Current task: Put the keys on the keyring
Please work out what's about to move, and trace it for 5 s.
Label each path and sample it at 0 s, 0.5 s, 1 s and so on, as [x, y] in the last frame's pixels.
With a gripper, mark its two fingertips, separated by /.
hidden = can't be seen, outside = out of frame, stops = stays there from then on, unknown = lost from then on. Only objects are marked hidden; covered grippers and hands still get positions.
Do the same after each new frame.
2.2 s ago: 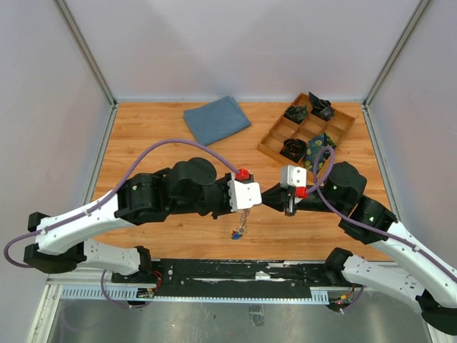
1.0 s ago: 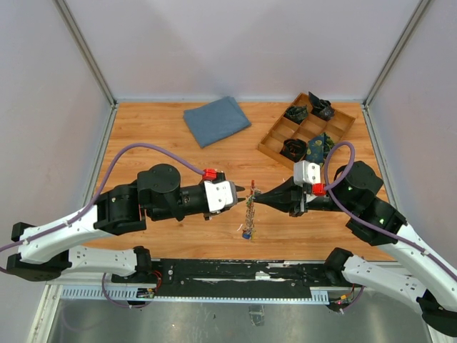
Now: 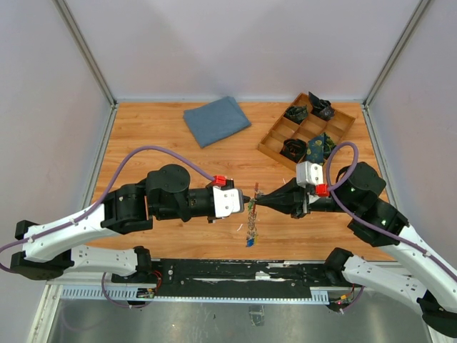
metal keyring holder with red handle and tagged keys: [253, 212] [254, 210] [255, 208] [255, 207] [254, 210] [254, 210] [251, 209] [249, 207] [241, 208] stops
robot's left gripper: [250, 200]/[250, 200] [251, 199]/[251, 199] [250, 196]/[251, 202] [251, 193]/[253, 204] [255, 193]/[256, 200] [259, 198]/[259, 203] [259, 201]/[259, 201] [249, 194]/[249, 194] [242, 195]/[242, 195] stops
robot's right gripper: [255, 201]/[255, 201] [258, 194]/[258, 194] [256, 190]/[256, 189] [256, 191]/[256, 191] [257, 195]/[257, 195] [258, 196]/[258, 195] [262, 200]/[262, 190] [265, 198]/[267, 188] [251, 205]/[251, 196] [244, 202]/[245, 195] [243, 200]/[244, 195]

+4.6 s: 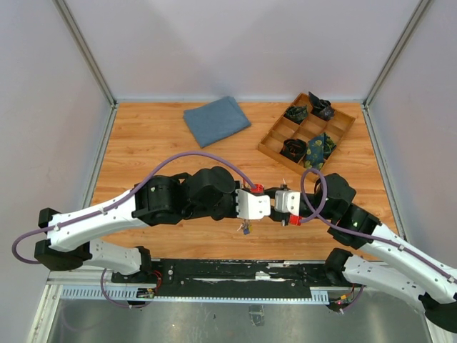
robot's left gripper: [241, 197]/[241, 197] [241, 198]/[241, 198] [241, 197]/[241, 197] [232, 181]/[235, 192] [237, 183]/[241, 198] [237, 166]/[246, 184] [246, 175]/[253, 191] [244, 177]/[250, 192] [236, 176]/[243, 192] [247, 193]/[248, 203] [248, 199]/[248, 206]
robot's right gripper: [244, 202]/[244, 196] [243, 200]/[244, 196] [243, 197]/[243, 197] [246, 197]/[246, 197] [248, 202]/[248, 202] [248, 205]/[248, 204] [249, 204]/[249, 204] [251, 199]/[251, 199] [254, 194]/[254, 194] [252, 201]/[252, 201] [252, 204]/[252, 204]

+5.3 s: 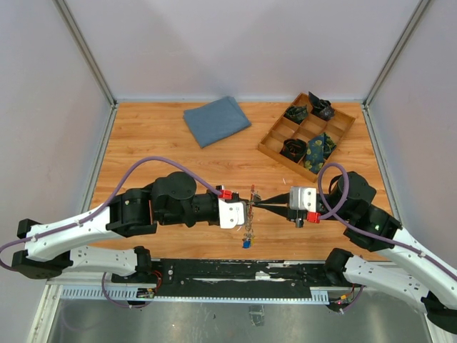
metal keyring holder with red handle and tagged keys: [250, 214] [251, 208] [250, 204] [250, 207] [249, 209] [251, 211] [253, 212] [256, 213] [257, 214] [257, 215] [254, 211]
robot's left gripper: [248, 203]/[248, 204] [248, 198]/[248, 198] [248, 193]/[248, 193] [242, 185]/[244, 194] [248, 190]/[250, 201] [251, 194]/[253, 204] [253, 197]/[254, 203] [255, 199]/[256, 204] [256, 202]/[256, 202] [256, 203]/[256, 203] [253, 197]/[253, 197]
robot's right gripper: [252, 204]/[252, 204] [253, 201]/[253, 201] [252, 190]/[252, 190] [253, 188]/[253, 188] [252, 196]/[252, 196] [255, 199]/[255, 199] [255, 199]/[255, 198] [256, 199]/[256, 198] [256, 200]/[256, 200] [257, 203]/[257, 201] [262, 196]/[263, 191]

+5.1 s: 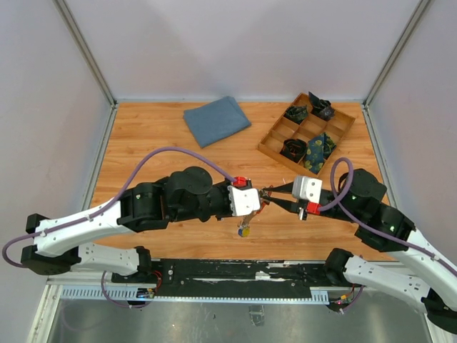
metal keyring holder with red handle and tagged keys: [253, 209] [247, 208] [244, 206] [243, 207] [244, 209] [247, 214] [248, 211] [249, 210] stops
robot's left gripper: [252, 196]/[252, 196] [242, 195]/[242, 195] [242, 195]/[242, 195] [241, 194]/[241, 194] [241, 192]/[242, 195] [242, 190]/[243, 197] [244, 194]/[245, 204] [247, 199]/[247, 209] [248, 202]/[249, 211] [249, 202]/[249, 206] [248, 201]/[248, 205]
robot's right gripper: [261, 195]/[262, 190] [254, 199]/[255, 194] [246, 197]/[247, 191] [244, 197]/[245, 194] [246, 195]/[246, 195] [247, 198]/[247, 198] [249, 200]/[249, 200] stops

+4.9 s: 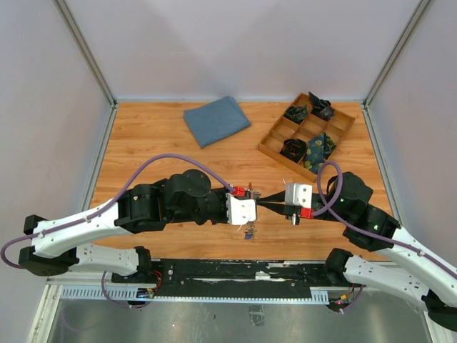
robot's left gripper: [248, 201]/[248, 205] [248, 199]/[248, 203] [248, 192]/[249, 199] [242, 184]/[246, 195] [249, 190]/[251, 201] [252, 195]/[253, 200] [253, 197]/[254, 200] [254, 199]/[254, 199] [250, 195]/[250, 195] [239, 200]/[239, 200] [240, 199]/[240, 199]
robot's right gripper: [252, 201]/[252, 201] [252, 198]/[252, 198] [251, 193]/[251, 193] [252, 193]/[252, 193] [253, 194]/[253, 194] [255, 196]/[255, 195] [254, 196]/[254, 196] [254, 198]/[254, 196] [257, 197]/[259, 190] [251, 204]/[252, 198] [246, 202]/[247, 196]

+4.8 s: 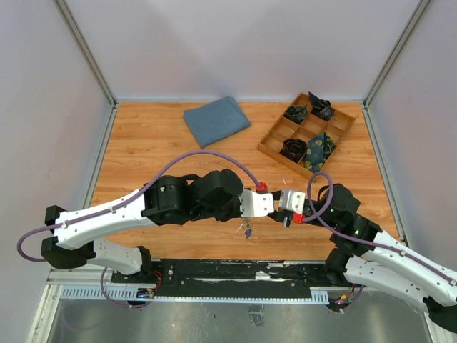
robot's left gripper: [239, 199]/[239, 199] [240, 200]/[240, 200] [239, 201]/[239, 201] [240, 201]/[240, 201] [244, 193]/[245, 200] [246, 194]/[247, 201] [245, 199]/[246, 207] [244, 197]/[245, 198] [247, 194]/[247, 194] [248, 192]/[248, 192] [246, 190]/[246, 190]
robot's right gripper: [247, 203]/[248, 197] [243, 204]/[244, 199] [242, 204]/[243, 200] [242, 202]/[242, 202] [247, 198]/[247, 198] [248, 197]/[248, 197] [250, 198]/[250, 197] [250, 198]/[250, 197] [252, 194]/[252, 194] [252, 186]/[252, 186] [249, 183]/[249, 183]

